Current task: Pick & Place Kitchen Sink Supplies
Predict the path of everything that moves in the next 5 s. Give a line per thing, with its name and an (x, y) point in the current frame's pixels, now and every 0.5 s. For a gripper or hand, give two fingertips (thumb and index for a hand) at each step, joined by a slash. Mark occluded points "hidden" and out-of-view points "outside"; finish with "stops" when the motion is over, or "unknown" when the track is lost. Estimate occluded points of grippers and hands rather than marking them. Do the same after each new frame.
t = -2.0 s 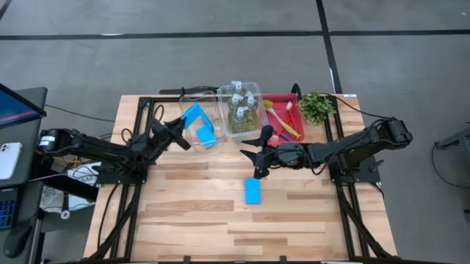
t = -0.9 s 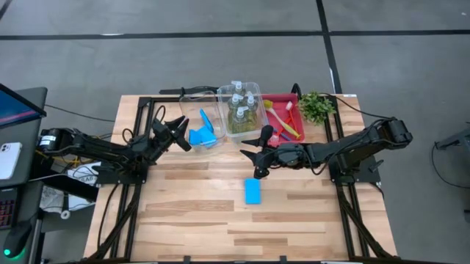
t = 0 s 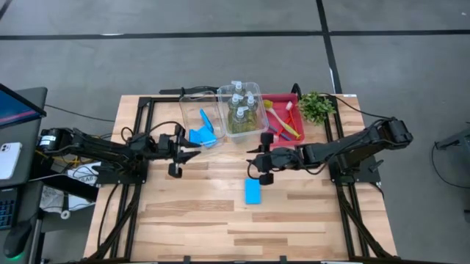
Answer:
blue sponge: (253, 191) (253, 191) (253, 191) (253, 191) (251, 191) (250, 191) (249, 191) (251, 192) (247, 184) (241, 163) (239, 152)
right gripper: (246, 152)/(246, 160) (246, 155)/(247, 163) (248, 163)/(249, 170) (256, 167)/(257, 174) (254, 171)/(255, 177) (251, 175)/(252, 181) (250, 177)/(251, 182) (251, 178)/(252, 181) (248, 170)/(249, 173) (246, 153)/(247, 155) (247, 144)/(248, 145)

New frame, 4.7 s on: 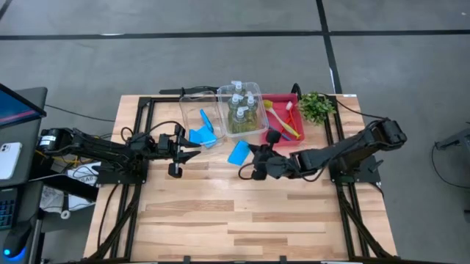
left gripper: (201, 145)/(201, 152) (212, 142)/(212, 148) (226, 143)/(227, 148) (232, 143)/(232, 148) (233, 144)/(233, 152) (235, 148)/(234, 156) (234, 145)/(234, 153) (234, 145)/(234, 153) (234, 143)/(234, 151) (239, 146)/(239, 154) (245, 146)/(247, 153)

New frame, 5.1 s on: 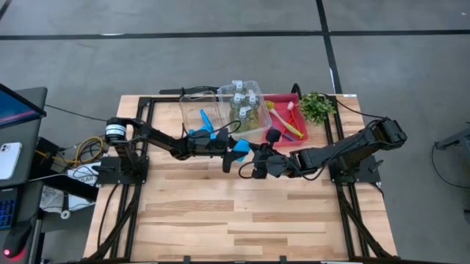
right gripper: (248, 143)/(248, 144) (248, 143)/(248, 145) (248, 144)/(248, 145) (248, 144)/(248, 145) (248, 144)/(248, 145) (248, 144)/(248, 146) (248, 144)/(248, 146) (249, 143)/(247, 148) (250, 143)/(248, 149) (253, 144)/(251, 150) (258, 144)/(256, 150)

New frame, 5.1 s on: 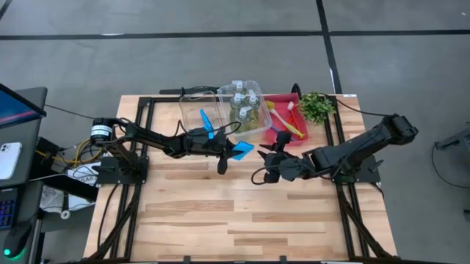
blue sponge: (242, 150) (233, 151) (221, 150) (215, 139) (208, 128) (202, 117) (208, 123) (214, 127) stops
left gripper: (243, 150)/(245, 152) (235, 150)/(236, 153) (222, 150)/(223, 153) (215, 139)/(217, 141) (209, 128)/(211, 129) (203, 117)/(206, 117) (203, 115)/(207, 117) (203, 114)/(208, 117) (203, 114)/(207, 117) (193, 119)/(196, 123) (175, 117)/(180, 121)

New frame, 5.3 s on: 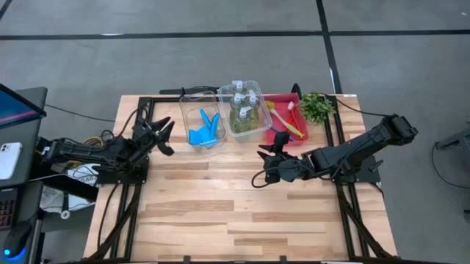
left gripper: (170, 117)/(175, 121) (172, 121)/(176, 126) (182, 140)/(182, 146) (183, 141)/(184, 148) (186, 145)/(187, 151) stops
right gripper: (258, 145)/(257, 151) (258, 145)/(257, 151) (261, 145)/(259, 152) (281, 150)/(280, 157) (299, 145)/(299, 152) (312, 140)/(312, 147) (300, 136)/(299, 143) (296, 139)/(294, 145) (295, 140)/(293, 146) (294, 143)/(292, 149) (291, 147)/(291, 153)

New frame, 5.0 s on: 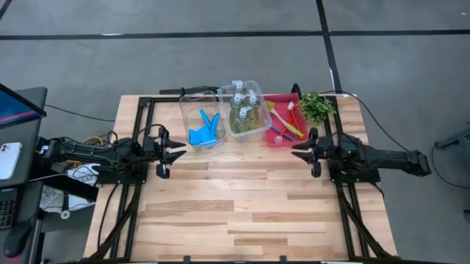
human hand: outside outside outside outside outside outside outside outside outside (0, 246)/(3, 234) (1, 240)/(13, 230)

